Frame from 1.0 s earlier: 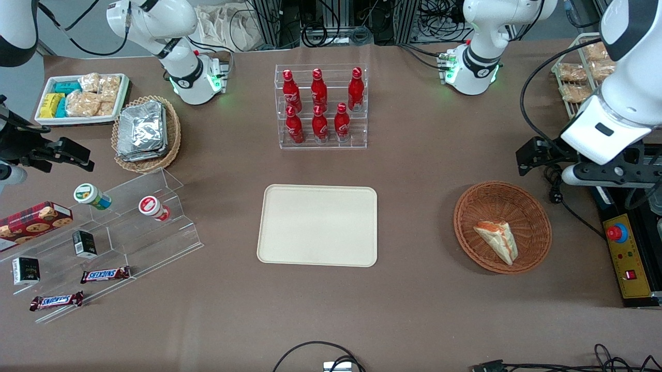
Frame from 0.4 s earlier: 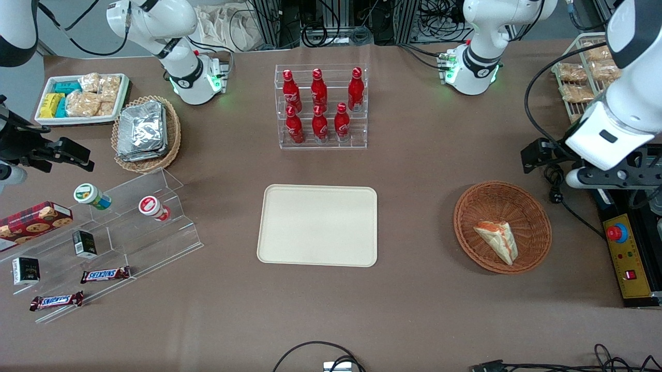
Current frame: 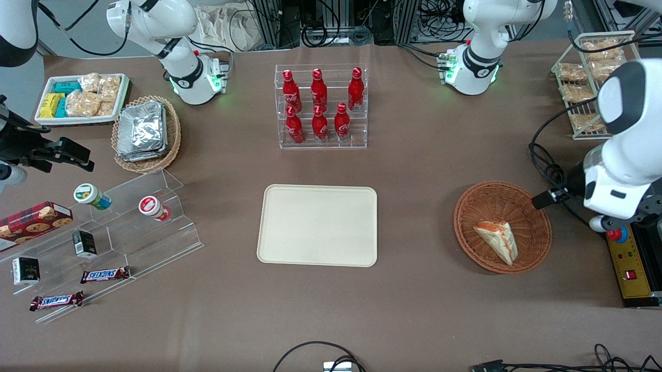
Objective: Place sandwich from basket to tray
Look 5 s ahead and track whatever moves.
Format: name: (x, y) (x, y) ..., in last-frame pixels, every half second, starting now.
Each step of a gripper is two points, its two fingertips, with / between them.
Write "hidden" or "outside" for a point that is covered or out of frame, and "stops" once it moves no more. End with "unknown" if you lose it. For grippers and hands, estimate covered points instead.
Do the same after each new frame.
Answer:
triangular wrapped sandwich: (498, 241) (498, 241) (498, 241) (500, 242) (524, 227) (463, 219) (386, 225) (364, 236) stops
gripper: (536, 205)/(569, 190) (507, 237)/(527, 216) (492, 243)/(508, 225) (499, 238)/(505, 232) (522, 219)/(529, 216) (460, 200)/(467, 198) (384, 205)/(391, 205) (360, 223)/(366, 223) (357, 225)/(367, 225) (367, 228)/(400, 226) (467, 215)/(509, 214)

